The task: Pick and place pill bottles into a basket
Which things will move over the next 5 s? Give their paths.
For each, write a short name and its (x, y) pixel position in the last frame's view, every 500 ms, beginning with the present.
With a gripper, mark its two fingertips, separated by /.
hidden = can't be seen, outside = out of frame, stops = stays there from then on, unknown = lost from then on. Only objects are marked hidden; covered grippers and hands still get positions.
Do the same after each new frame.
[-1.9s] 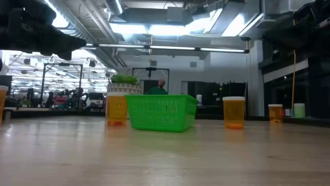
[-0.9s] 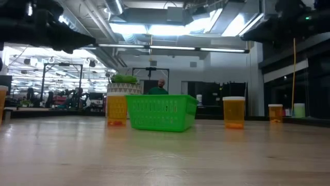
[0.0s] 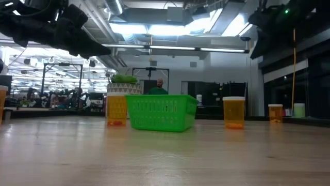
robot's right gripper: (252, 59)/(252, 59) (280, 67)/(280, 67) (276, 69)/(281, 68) (275, 75)/(292, 72) (275, 94)/(293, 92) (272, 101)/(288, 100) (269, 102)/(284, 100) (270, 110)/(286, 109) (269, 111)/(284, 110) (267, 113)/(282, 112) (269, 113)/(280, 112)

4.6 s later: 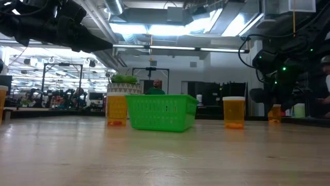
orange pill bottle with white cap: (274, 114) (274, 114) (260, 100) (239, 81) (220, 53) (204, 32) (188, 40) (175, 65) (165, 86) (164, 98) (164, 100)
robot's right gripper: (267, 113)/(282, 112) (269, 112)/(280, 112) (254, 99)/(264, 100) (236, 76)/(243, 80) (219, 42)/(220, 50) (208, 29)/(208, 38) (186, 23)/(187, 31) (166, 56)/(169, 61) (164, 84)/(168, 85) (163, 97)/(168, 97) (160, 103)/(166, 102)

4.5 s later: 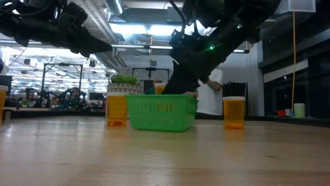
orange pill bottle with white cap: (164, 98) (164, 100) (164, 103) (164, 105) (163, 108) (164, 107) (166, 106) (166, 106) (166, 108) stops
robot's right gripper: (163, 97)/(168, 97) (160, 103)/(166, 102) (161, 104)/(167, 103) (161, 104)/(167, 103) (160, 103)/(167, 103) (158, 97)/(164, 96) (161, 101)/(168, 100) stops

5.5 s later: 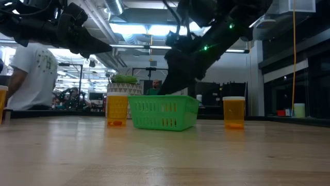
robot's right gripper: (159, 94)/(167, 93) (180, 85)/(185, 85) (183, 89)/(183, 89) (178, 98)/(178, 98) (175, 97)/(175, 97) (177, 79)/(177, 79) (187, 40)/(187, 40) (213, 53)/(213, 53) (229, 58)/(229, 59) (236, 54)/(233, 64) (240, 63)/(238, 70)

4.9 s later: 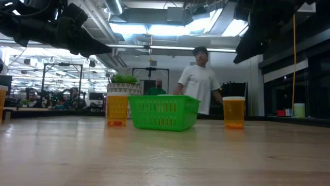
robot's right gripper: (237, 53)/(235, 63) (243, 87)/(243, 91) (243, 96)/(241, 98) (240, 99)/(239, 99) (239, 105)/(238, 103) (231, 107)/(231, 105) (228, 106)/(230, 105) (228, 105)/(229, 104) (224, 93)/(225, 93) (230, 100)/(230, 100) (229, 105)/(230, 103)

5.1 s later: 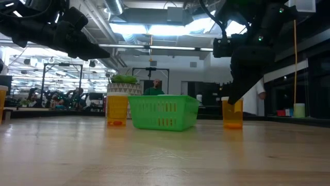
orange pill bottle with white cap: (233, 113) (233, 113) (232, 112) (229, 108) (212, 85) (196, 63) (192, 77) (189, 91) (188, 96) (187, 99) (187, 105)
robot's right gripper: (230, 105)/(230, 104) (230, 106)/(230, 105) (229, 106)/(230, 105) (228, 103)/(228, 102) (209, 69)/(209, 71) (195, 54)/(196, 58) (190, 70)/(192, 72) (187, 84)/(189, 84) (186, 89)/(188, 88) (185, 93)/(187, 91) (185, 97)/(187, 96)

